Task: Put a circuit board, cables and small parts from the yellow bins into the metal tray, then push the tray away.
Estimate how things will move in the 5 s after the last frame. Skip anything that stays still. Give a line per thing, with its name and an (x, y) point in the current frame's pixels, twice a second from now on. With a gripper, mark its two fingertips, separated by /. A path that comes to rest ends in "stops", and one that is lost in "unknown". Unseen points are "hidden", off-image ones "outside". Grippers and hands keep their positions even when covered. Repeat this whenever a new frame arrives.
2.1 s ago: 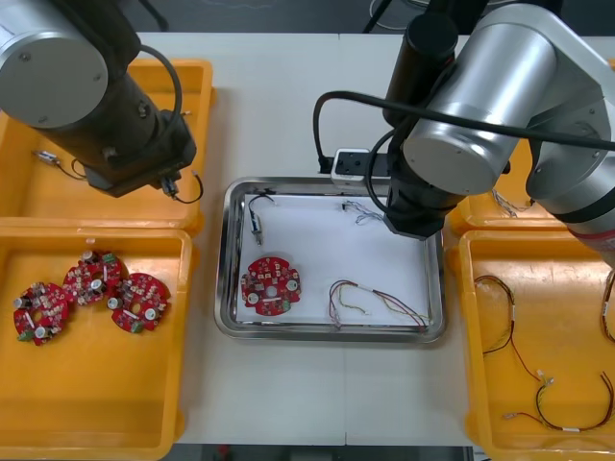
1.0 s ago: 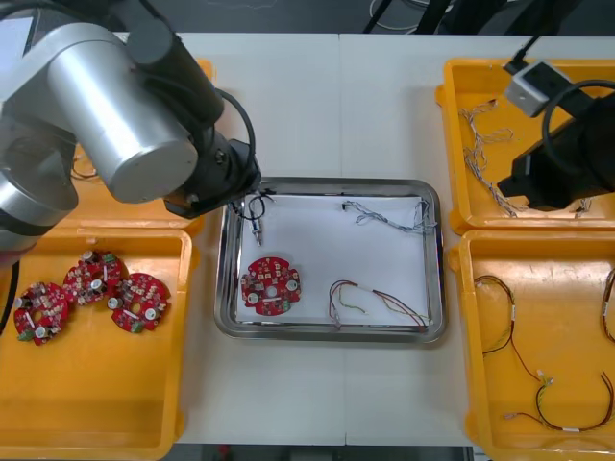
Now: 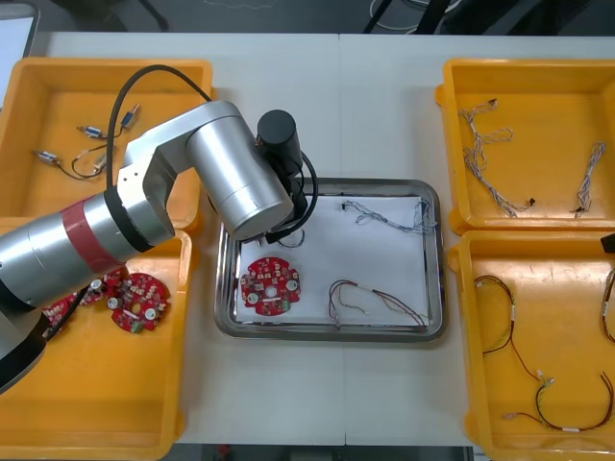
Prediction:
left gripper: (268, 226)/(283, 220) (217, 206)/(246, 193) (176, 190)/(216, 171) outside outside outside outside outside outside outside outside
right gripper: outside outside outside outside outside (444, 295)/(460, 260) (381, 317)/(387, 279) (349, 335)/(351, 298) (347, 349)/(348, 311) (342, 352)/(342, 315) (335, 352)/(335, 317)

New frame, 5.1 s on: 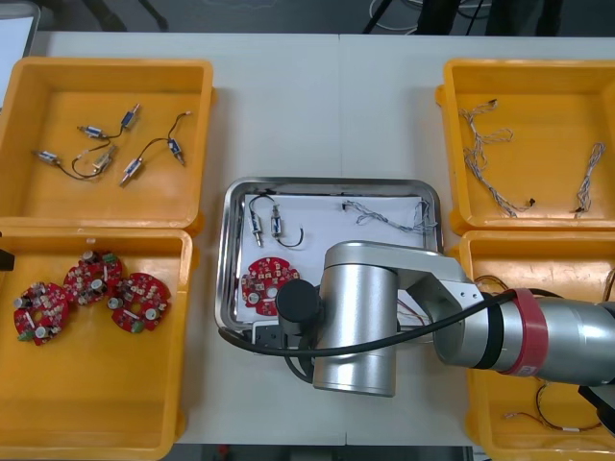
metal tray with white liner: (330, 259) (329, 260) (329, 260) (328, 252) (326, 232) (323, 212) (321, 190) (320, 167) (327, 149) (330, 132) (325, 120)
small metal part with black wire: (281, 227) (280, 227) (279, 228) (278, 222) (275, 204) (272, 187) (269, 168) (269, 146) (282, 127) (287, 109) (281, 100)
small metal part with black wire: (257, 220) (256, 221) (255, 221) (254, 215) (252, 199) (249, 182) (247, 163) (247, 141) (261, 121) (267, 104) (259, 96)
round red circuit board: (271, 286) (271, 287) (270, 287) (269, 279) (266, 260) (264, 241) (261, 219) (261, 193) (270, 172) (274, 152) (269, 141)
red, black and yellow cable: (373, 302) (373, 301) (373, 301) (372, 292) (368, 272) (365, 251) (362, 228) (360, 203) (367, 189) (369, 172) (364, 156)
right gripper: (333, 352)/(333, 317) (333, 347)/(333, 322) (333, 342)/(333, 327) (332, 330)/(332, 322) (330, 309)/(330, 300) (328, 288)/(328, 279) (326, 263)/(326, 254) (324, 235)/(324, 227) (327, 216)/(328, 209) (329, 197)/(330, 189) (326, 183)/(327, 175)

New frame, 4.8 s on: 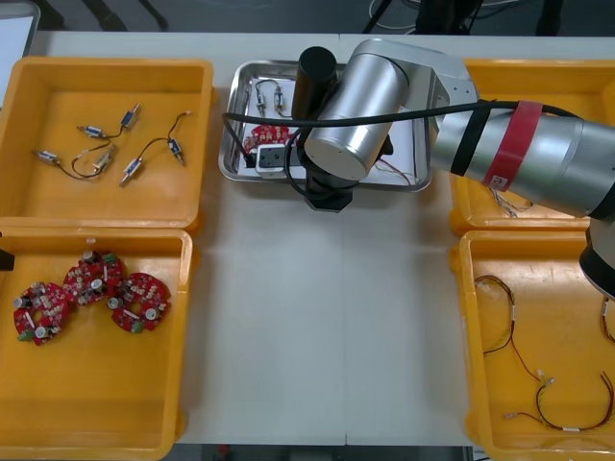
metal tray with white liner: (326, 125) (324, 113) (324, 100) stops
small metal part with black wire: (283, 103) (278, 95) (279, 82) (279, 76) stops
small metal part with black wire: (261, 99) (257, 93) (258, 80) (259, 74) stops
round red circuit board: (269, 145) (269, 136) (271, 123) stops
red, black and yellow cable: (364, 162) (363, 147) (363, 134) (362, 130) (361, 131) (360, 132) hidden (360, 132) stops
right gripper: (326, 188)/(327, 181) (327, 175)/(328, 167) (328, 159)/(329, 152) (329, 156)/(331, 141) (331, 160)/(334, 135) (324, 177)/(326, 144) (326, 222)/(331, 187) (366, 239)/(379, 203) (447, 227)/(467, 193) (540, 228)/(561, 195) (597, 243)/(613, 211)

